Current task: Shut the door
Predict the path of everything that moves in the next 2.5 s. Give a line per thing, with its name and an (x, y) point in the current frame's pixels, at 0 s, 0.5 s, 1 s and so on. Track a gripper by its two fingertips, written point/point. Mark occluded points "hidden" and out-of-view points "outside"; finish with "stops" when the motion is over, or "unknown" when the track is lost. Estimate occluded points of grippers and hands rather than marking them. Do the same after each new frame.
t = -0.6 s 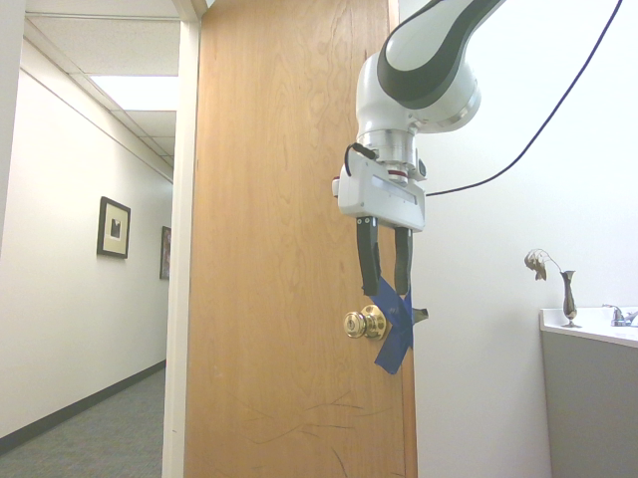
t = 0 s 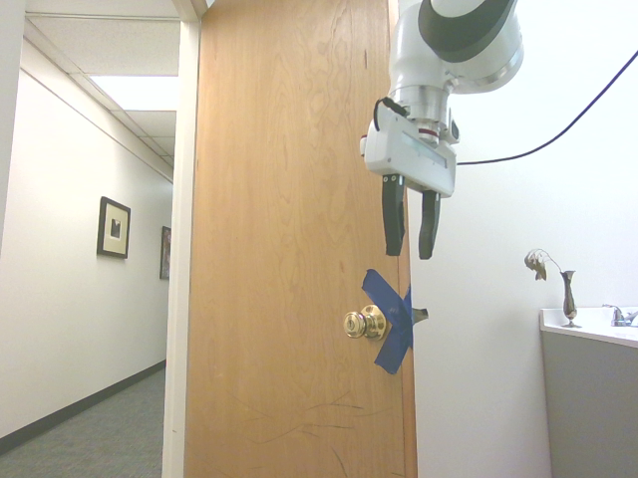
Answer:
wooden door: (299, 242) (299, 242) (299, 242) (299, 242) (231, 242) (162, 242)
robot gripper: (393, 254)/(425, 258) (449, 231)/(485, 237) (445, 251)/(483, 256) (441, 272)/(480, 276) (326, 274)/(365, 275) (211, 276)/(249, 275)

